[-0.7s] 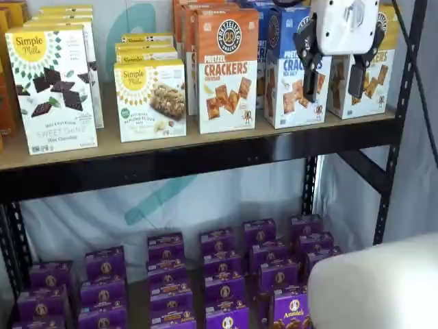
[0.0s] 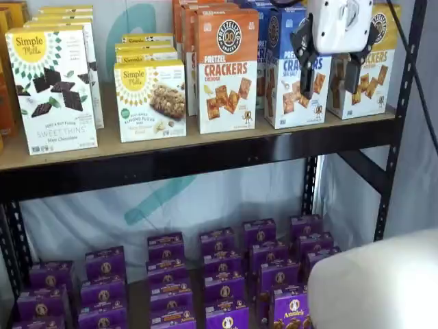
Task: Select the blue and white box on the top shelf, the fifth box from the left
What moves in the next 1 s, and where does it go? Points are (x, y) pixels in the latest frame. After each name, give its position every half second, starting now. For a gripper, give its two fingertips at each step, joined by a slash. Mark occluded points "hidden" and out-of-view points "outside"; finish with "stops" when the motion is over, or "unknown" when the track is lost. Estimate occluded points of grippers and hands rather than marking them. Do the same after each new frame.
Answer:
robot gripper: (307, 97)/(351, 92) (300, 72)/(344, 68) (297, 51)/(339, 49)

